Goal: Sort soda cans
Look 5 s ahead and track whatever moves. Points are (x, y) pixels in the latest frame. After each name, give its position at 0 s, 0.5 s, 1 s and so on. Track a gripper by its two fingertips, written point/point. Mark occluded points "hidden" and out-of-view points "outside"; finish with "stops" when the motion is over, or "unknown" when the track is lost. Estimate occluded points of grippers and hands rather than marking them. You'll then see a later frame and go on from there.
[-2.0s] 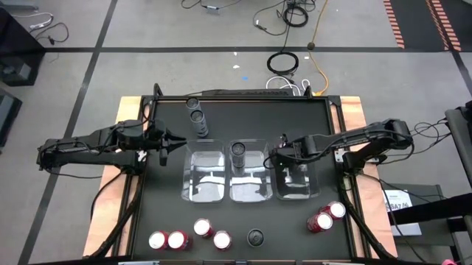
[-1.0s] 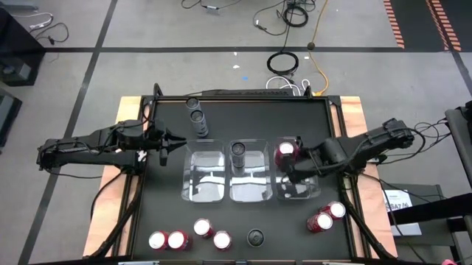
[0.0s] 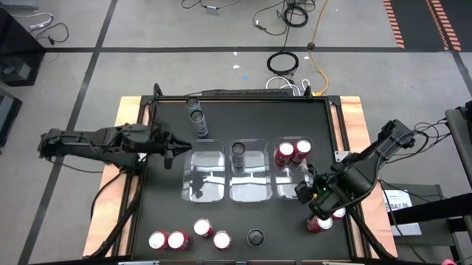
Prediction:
robot's left gripper: (192, 146)/(192, 149) (193, 164)/(193, 165) (187, 179)/(188, 180) (192, 168)/(195, 174) (194, 159)/(199, 171) (201, 155)/(204, 168) (199, 147)/(203, 167) (196, 139)/(203, 158) (180, 92)/(191, 109) (179, 81)/(192, 92) (190, 90)/(201, 101)
robot's right gripper: (300, 185)/(316, 177) (303, 186)/(318, 177) (302, 185)/(318, 175) (301, 185)/(317, 176) (300, 185)/(316, 178) (297, 181)/(314, 177) (297, 180)/(314, 178) (296, 178)/(313, 177) (295, 174)/(312, 174) stops

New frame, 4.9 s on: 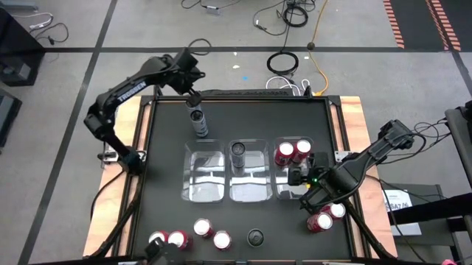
slim silver can: (195, 110) (195, 110) (195, 110) (195, 110) (200, 107) (209, 99) (219, 91) (233, 97) (250, 122) (249, 139) (247, 155)
robot's left gripper: (189, 88)/(200, 100) (190, 94)/(201, 105) (188, 96)/(201, 105) (185, 102)/(198, 109) (188, 102)/(199, 108) (189, 102)/(199, 107) (200, 81)/(210, 87) (224, 84)/(230, 93) (245, 115)/(247, 130) (250, 139)/(250, 154) (252, 145)/(252, 158)
robot's right gripper: (293, 172)/(310, 173) (292, 174)/(309, 174) (291, 174)/(308, 174) (291, 175)/(308, 174) (291, 175)/(308, 174) (291, 175)/(308, 174) (291, 175)/(308, 174) (291, 175)/(309, 174) (291, 177)/(308, 175) (290, 187)/(307, 184) (287, 195)/(303, 191)

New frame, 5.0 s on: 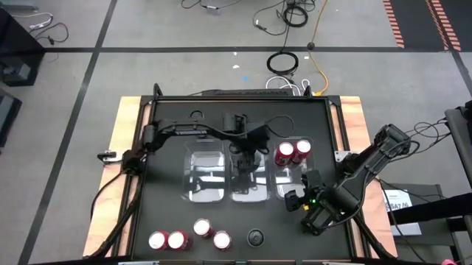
robot's left gripper: (252, 145)/(252, 158) (256, 144)/(256, 158) (258, 144)/(258, 158) (255, 144)/(256, 159) (255, 144)/(256, 158) (255, 144)/(256, 159) (259, 143)/(260, 158) (259, 142)/(258, 158) (264, 133)/(264, 149) (256, 126)/(256, 144) (247, 122)/(244, 138)

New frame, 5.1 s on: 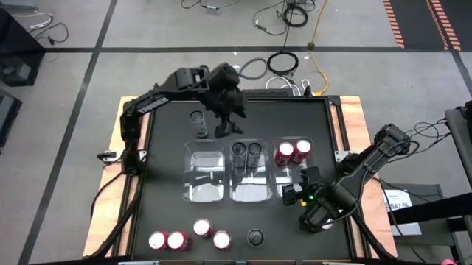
slim silver can: (199, 124) (199, 124) (199, 124) (199, 124) (199, 124) (199, 124) (199, 124) (199, 124) (199, 124) (206, 119) (218, 116)
robot's left gripper: (245, 119)/(242, 134) (229, 101)/(228, 115) (191, 91)/(197, 103) (185, 98)/(193, 106) (188, 100)/(196, 109) (194, 106)/(201, 117) (195, 112)/(201, 123) (195, 114)/(201, 124) (196, 114)/(201, 124) (200, 109)/(205, 119) (212, 95)/(216, 107)

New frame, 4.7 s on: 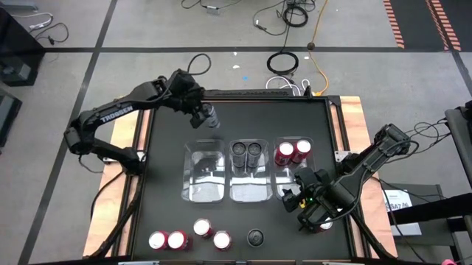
slim silver can: (210, 116) (224, 116) (236, 129) (243, 153) (248, 166) (253, 169) stops
robot's left gripper: (205, 106)/(209, 116) (216, 93)/(219, 107) (224, 116)/(223, 132) (238, 145)/(237, 161) (247, 157)/(248, 172) (256, 161)/(257, 175) stops

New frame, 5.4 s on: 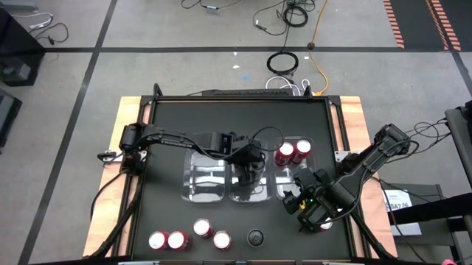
robot's left gripper: (254, 156)/(257, 174) (249, 152)/(253, 170) (215, 156)/(223, 174) (210, 170)/(214, 192) (182, 178)/(186, 200) (187, 204)/(184, 227) (202, 216)/(199, 238) (206, 218)/(204, 240) (207, 217)/(206, 238) (207, 218)/(206, 236) (209, 205)/(210, 224)
robot's right gripper: (284, 192)/(298, 181) (284, 192)/(298, 181) (285, 191)/(299, 180) (285, 191)/(299, 180) (280, 193)/(295, 187) (277, 196)/(291, 190) (277, 199)/(291, 188) stops

